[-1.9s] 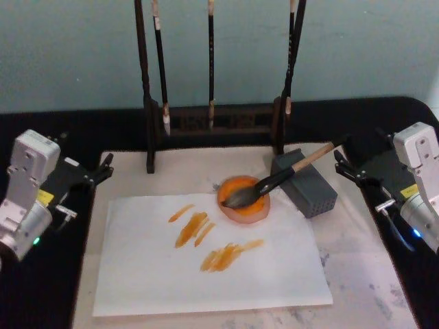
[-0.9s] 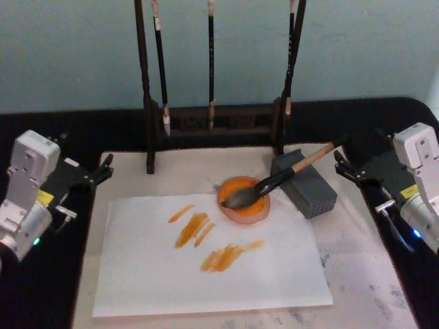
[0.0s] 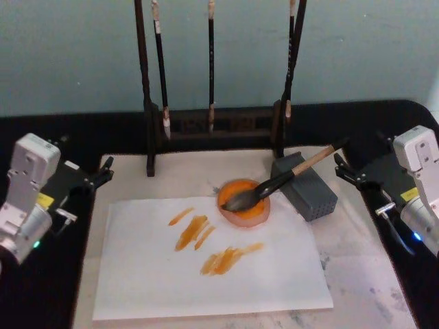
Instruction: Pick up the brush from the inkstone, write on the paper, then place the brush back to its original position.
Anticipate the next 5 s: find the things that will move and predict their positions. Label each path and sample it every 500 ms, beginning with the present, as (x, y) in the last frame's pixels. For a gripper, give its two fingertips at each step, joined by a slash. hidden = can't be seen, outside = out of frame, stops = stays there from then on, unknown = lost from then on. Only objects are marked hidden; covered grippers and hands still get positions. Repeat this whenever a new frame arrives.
robot's right gripper: (336, 153)/(376, 130) (337, 149)/(378, 130) (351, 147)/(389, 143) (360, 157)/(387, 164) (351, 146)/(374, 155) (329, 141)/(350, 152) (325, 136)/(343, 150) (320, 138)/(338, 152) (322, 138)/(337, 151) (327, 142)/(333, 147) (329, 144)/(332, 147)

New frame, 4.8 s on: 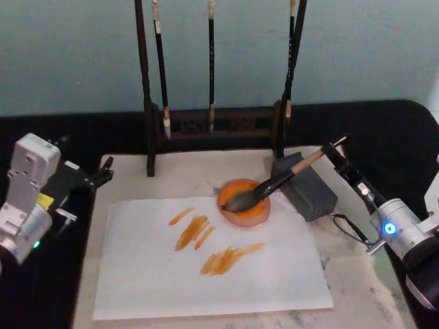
large calligraphy brush: (279, 179) (277, 178) (279, 172) (283, 162) (284, 157) (280, 158) (273, 157) (272, 156) (271, 149) (270, 144) (267, 143)
robot's right gripper: (329, 144)/(332, 147) (328, 143)/(332, 146) (318, 138)/(323, 138) (315, 122)/(322, 121) (308, 110)/(314, 108) (302, 108)/(308, 106) (285, 110)/(291, 106) (284, 108)/(290, 104) (282, 103)/(289, 99) (286, 94)/(292, 91) (282, 86)/(288, 84)

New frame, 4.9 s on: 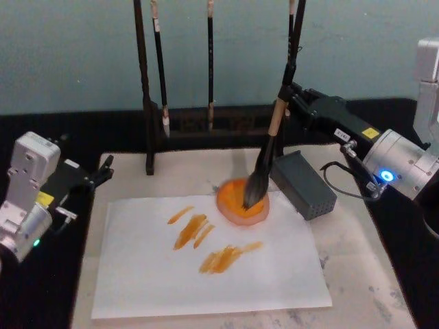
large calligraphy brush: (270, 139) (255, 158) (233, 173) (240, 179) (247, 185) (255, 187) (248, 182) (227, 183) (218, 193) (228, 199) (241, 197)
robot's right gripper: (284, 85)/(290, 83) (267, 106)/(272, 103) (245, 121)/(251, 118) (240, 147)/(246, 143) (253, 152)/(258, 148) (271, 143)/(277, 140) (259, 134)/(265, 130) (237, 132)/(243, 128) (229, 143)/(234, 140) (242, 150)/(248, 146) (261, 148)/(267, 145)

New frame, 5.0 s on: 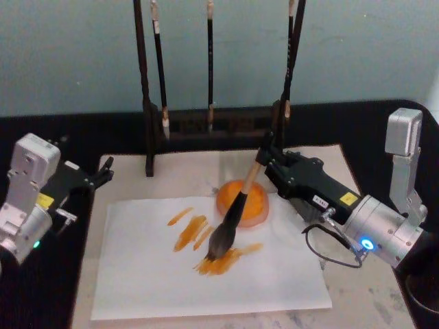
large calligraphy brush: (241, 197) (245, 191) (253, 167) (262, 145) (268, 136) (269, 135) (269, 137) (269, 138) (273, 143) (283, 153) (289, 157)
robot's right gripper: (261, 148)/(267, 145) (262, 141)/(268, 138) (264, 117)/(271, 113) (275, 94)/(282, 91) (283, 86)/(289, 83) (283, 85)/(289, 82) (282, 86)/(289, 83) (282, 86)/(289, 83) (289, 88)/(295, 86) (314, 100)/(319, 102) (331, 103)/(333, 106)

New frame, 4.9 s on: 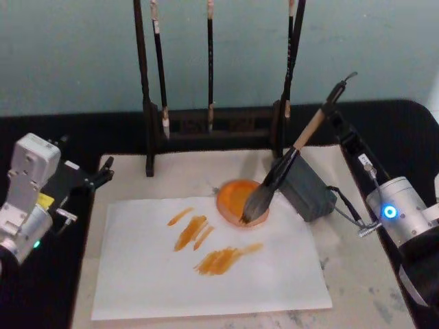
large calligraphy brush: (290, 155) (286, 164) (286, 169) (286, 166) (282, 167) (278, 167) (278, 170) (278, 174) stops
robot's right gripper: (330, 102)/(333, 105) (327, 117)/(330, 121) (332, 127)/(334, 133) (335, 128)/(337, 134) (329, 131)/(331, 137) (328, 132)/(330, 138) (328, 137)/(331, 143) (330, 139)/(333, 145) (329, 144)/(331, 150) (329, 143)/(331, 150) (327, 136)/(333, 156)

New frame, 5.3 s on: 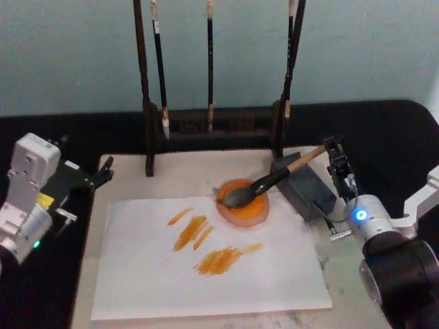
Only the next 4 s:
robot's right gripper: (328, 136)/(336, 164) (337, 141)/(347, 173) (341, 133)/(365, 159) (324, 135)/(365, 140) (301, 154)/(344, 147) (305, 154)/(350, 143) (307, 157)/(352, 147) stops

